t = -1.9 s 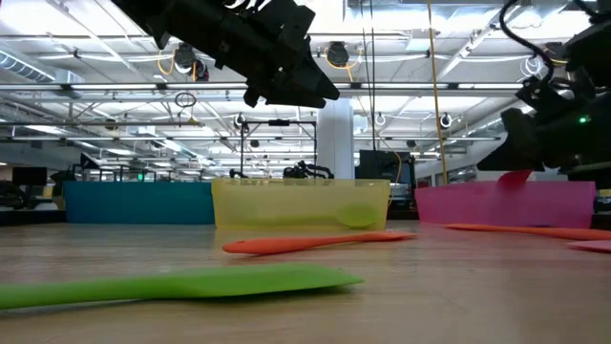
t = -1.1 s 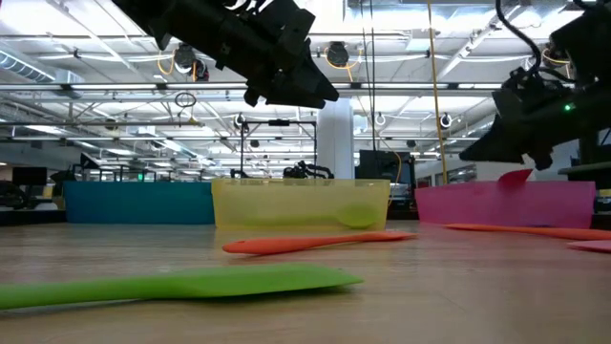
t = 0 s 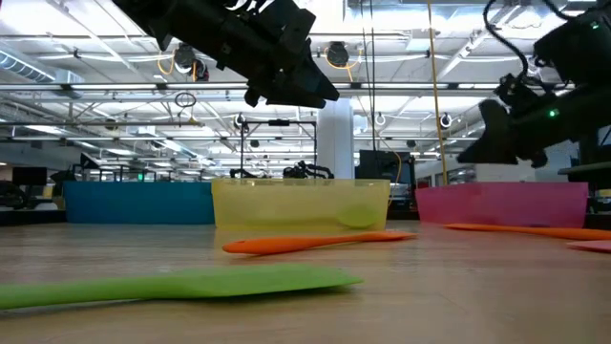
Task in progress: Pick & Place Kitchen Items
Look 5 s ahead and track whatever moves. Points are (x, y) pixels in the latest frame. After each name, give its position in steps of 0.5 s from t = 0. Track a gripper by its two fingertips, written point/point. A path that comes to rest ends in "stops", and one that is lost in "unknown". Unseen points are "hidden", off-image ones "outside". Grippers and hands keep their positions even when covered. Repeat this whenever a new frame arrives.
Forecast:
orange spatula: (318, 242) (318, 242) (318, 242) (318, 242) (338, 242) (359, 242) (372, 240) (375, 240) (373, 236) (368, 234) (368, 231)
robot's left gripper: (325, 102)/(337, 94) (330, 101)/(338, 87) (283, 180)/(293, 170) (282, 207)/(292, 196) (270, 272)/(280, 275) (278, 277)/(281, 278) (289, 276)/(291, 278) (290, 274)/(293, 277) (297, 258)/(301, 261) (296, 248)/(300, 252) (305, 242)/(310, 246)
robot's right gripper: (464, 170)/(464, 170) (442, 134)/(442, 134) (438, 91)/(437, 93) (436, 92)/(434, 94) (451, 100)/(445, 107) (487, 85)/(473, 94) (424, 153)/(413, 160) (437, 223)/(426, 226) (435, 232)/(431, 244) (438, 236)/(435, 245) (434, 236)/(433, 237)

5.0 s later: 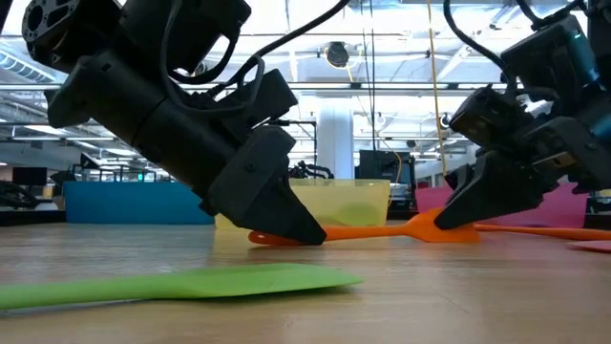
orange spatula: (368, 231) (369, 182) (383, 155) (415, 161) (447, 166) (456, 172) (456, 186) (456, 195) hidden hidden hidden
pink plastic bin: (501, 204) (501, 204) (501, 204) (501, 204) (501, 204) (501, 204) (501, 204) (499, 204) (493, 204) (484, 204) (484, 204)
robot's left gripper: (305, 242)/(311, 245) (303, 242)/(319, 244) (303, 243)/(320, 242) (303, 243)/(321, 241) (303, 243)/(321, 241) (303, 241)/(321, 239) (303, 240)/(321, 238) (303, 240)/(321, 238) (303, 239)/(321, 238) (329, 221)/(348, 211) (308, 237)/(314, 219)
robot's right gripper: (433, 235)/(432, 235) (434, 183)/(433, 183) (443, 145)/(444, 145) (479, 137)/(481, 137) (475, 168)/(477, 169) (480, 170)/(481, 170) (483, 189)/(484, 189) (499, 212)/(501, 212) (488, 202)/(498, 202) (451, 159)/(459, 160) (447, 150)/(455, 151)

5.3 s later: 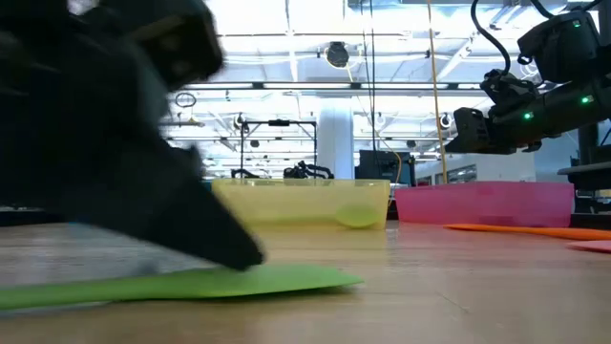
green spatula: (177, 286) (181, 298) (183, 298) (190, 296) (191, 295) (188, 294) (185, 292) (183, 291) (183, 291) (184, 291) (183, 256)
robot's left gripper: (249, 254)/(236, 241) outside (84, 342)/outside outside outside outside outside outside outside outside (113, 279)/(99, 291)
robot's right gripper: (448, 151)/(455, 151) (444, 151)/(451, 152) (419, 126)/(421, 131) (455, 102)/(446, 113) (415, 85)/(402, 98) (389, 113)/(371, 122) (382, 88)/(365, 99) (354, 78)/(341, 87) (358, 33)/(336, 48) (344, 48)/(315, 64) (325, 65)/(304, 79)

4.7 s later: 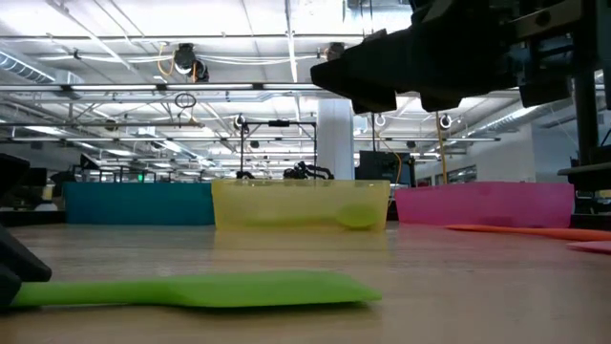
green spatula: (184, 291) (181, 233) (212, 250) (231, 233) (254, 244) (254, 244) (254, 244) (250, 238) (239, 233) (243, 230) (265, 218)
robot's left gripper: outside (160, 220)/(156, 225) (213, 252)/(212, 258) (232, 235)/(232, 241) (254, 221)/(256, 227) (281, 218)/(283, 221) (290, 199)/(295, 199) (241, 251)/(239, 261) (249, 255)/(248, 256) (268, 235)/(269, 237) (285, 211)/(288, 213)
robot's right gripper: (330, 61)/(307, 74) (330, 82)/(309, 94) (331, 199)/(324, 203) (352, 229)/(353, 243) (356, 227)/(355, 242) (360, 237)/(359, 241) (360, 239)/(360, 239) (357, 214)/(357, 214) (347, 193)/(346, 194) (350, 192)/(342, 200) (327, 197)/(326, 199)

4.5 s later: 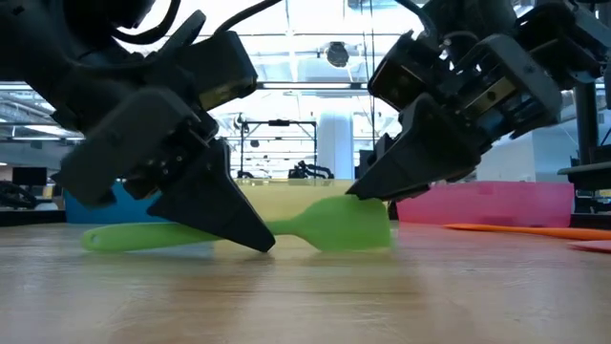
green spatula: (243, 230) (265, 218) (288, 206) (327, 186) (378, 161) (429, 136) (444, 145) hidden hidden hidden hidden
yellow plastic bin: (301, 204) (301, 204) (301, 204) (304, 204) (309, 204) (315, 204) stops
robot's left gripper: (268, 235)/(269, 237) (285, 211)/(288, 213) (286, 206)/(295, 208) (285, 202)/(304, 204) (282, 207)/(303, 208) stops
robot's right gripper: (350, 192)/(342, 200) (327, 197)/(326, 199) (333, 191)/(333, 192) (380, 177)/(380, 178) (436, 148)/(437, 149) (460, 141)/(461, 142) (482, 139)/(483, 139) (481, 191)/(482, 191) (476, 196)/(481, 197) (451, 168)/(457, 171) (430, 113)/(431, 118)

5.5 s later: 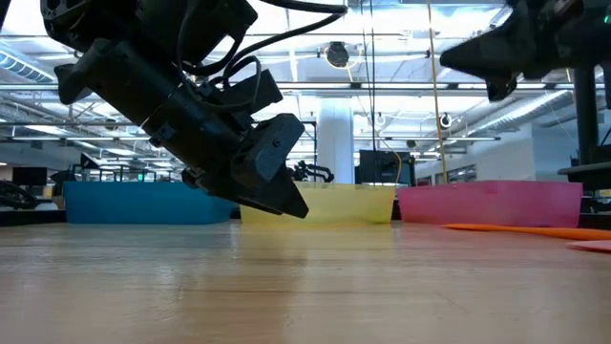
robot's left gripper: (284, 208)/(304, 209) (286, 207)/(307, 208) (286, 207)/(307, 208) (289, 205)/(310, 205) (289, 205)/(310, 205) (290, 205)/(311, 205) (292, 205)/(312, 207) (319, 187)/(336, 189) (322, 185)/(339, 187) stops
robot's right gripper: (442, 59)/(441, 62) (448, 51)/(446, 53) (429, 122)/(428, 125) (426, 135)/(429, 136) (491, 211)/(491, 214) (493, 196)/(493, 202) (467, 117)/(462, 124) (437, 115)/(436, 123) (453, 195)/(461, 198) (459, 222)/(470, 225) (462, 220)/(473, 221)

